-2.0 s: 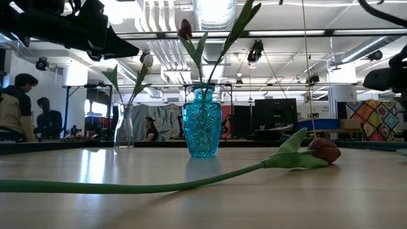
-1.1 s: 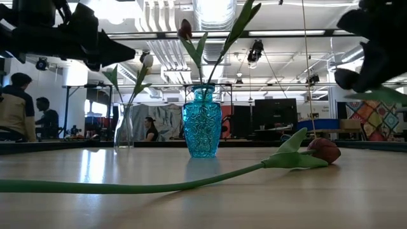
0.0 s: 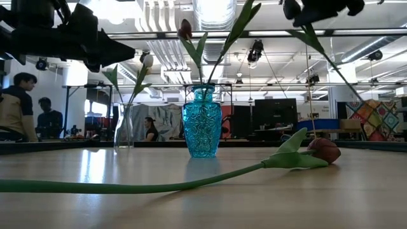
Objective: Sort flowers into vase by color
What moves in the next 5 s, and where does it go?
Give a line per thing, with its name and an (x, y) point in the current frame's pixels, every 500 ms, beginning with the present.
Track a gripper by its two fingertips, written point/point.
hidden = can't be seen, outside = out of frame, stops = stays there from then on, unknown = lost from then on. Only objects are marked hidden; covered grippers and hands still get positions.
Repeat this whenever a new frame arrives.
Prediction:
dark red tulip: (321, 48) (276, 17) (240, 16) (229, 14) (220, 17) (215, 27) (213, 41) (214, 52) stops
robot's right gripper: (296, 26)/(296, 26) outside outside outside outside outside (213, 6)/(215, 8) (216, 12)/(223, 18) (226, 21)/(233, 27) (240, 23)/(246, 28) (265, 59)/(265, 59)

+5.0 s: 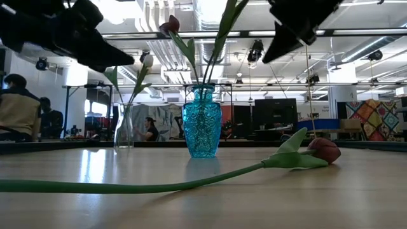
white tulip: hidden hidden hidden hidden (19, 131) (65, 76) (100, 34) (113, 29) (124, 34) (131, 53) (131, 73)
robot's left gripper: (134, 60)/(134, 60) (61, 95)/(61, 95) outside outside outside (84, 74)/(84, 74) (101, 0)/(101, 0) outside outside (140, 29)/(140, 29) (141, 54)/(141, 54)
robot's right gripper: (265, 59)/(265, 59) (276, 67)/(276, 67) (281, 55)/(281, 55) (283, 52)/(283, 52) (283, 52)/(283, 52) (282, 51)/(282, 51) (281, 53)/(281, 53) stops

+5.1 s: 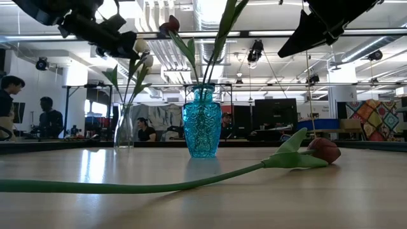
robot's left gripper: (140, 58)/(140, 58) (135, 60)/(137, 60) (124, 47)/(128, 46) (130, 67)/(134, 67) (124, 53)/(128, 52) (128, 47)/(129, 44) (117, 46)/(115, 42) (148, 57)/(148, 57) (213, 91)/(213, 91) (240, 140)/(250, 141) (254, 169)/(268, 173)

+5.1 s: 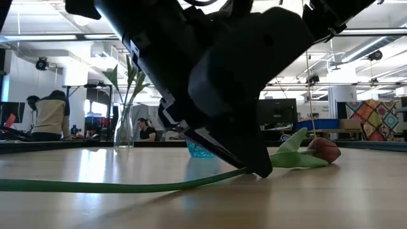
dark red tulip: hidden hidden hidden (216, 53) (216, 53) (216, 53) (216, 53) (215, 53) (212, 54) (208, 54) (204, 55)
red tulip: (207, 169) (261, 139) (160, 83) (94, 33) (160, 14) (202, 15) (210, 19) (209, 27) (202, 33) (194, 38) (187, 43)
blue glass vase: (202, 122) (202, 122) (202, 122) (202, 122) (202, 122) (202, 122) (202, 122) (202, 122) (198, 122) (192, 123) (187, 123)
robot's left gripper: (256, 169)/(268, 172) (259, 147)/(260, 147) (174, 56)/(174, 56) outside outside outside outside (216, 8)/(216, 8) (209, 30)/(209, 30) (202, 45)/(202, 45) (189, 52)/(190, 52)
robot's right gripper: (281, 52)/(281, 52) (285, 48)/(285, 49) (287, 45)/(287, 45) (284, 47)/(284, 47) (280, 43)/(280, 43) stops

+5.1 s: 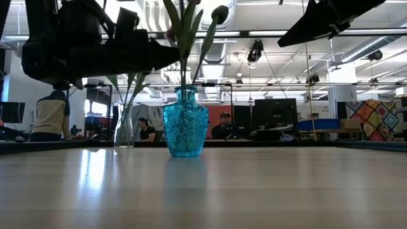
robot's left gripper: (188, 53)/(189, 53) (187, 60)/(189, 59) (170, 59)/(171, 58) (151, 62)/(150, 62) (132, 50)/(132, 50) (117, 42)/(117, 42) (99, 41)/(99, 41) (105, 47)/(105, 47) (107, 57)/(107, 57) (109, 65)/(109, 65) (110, 71)/(110, 71)
robot's right gripper: (280, 44)/(281, 44) (282, 46)/(282, 46) (281, 50)/(281, 50) (282, 63)/(282, 63) (285, 72)/(285, 72) (309, 70)/(309, 70) (324, 62)/(324, 62) (318, 57)/(318, 57) (311, 68)/(311, 68) (311, 75)/(311, 75) (309, 86)/(309, 86)

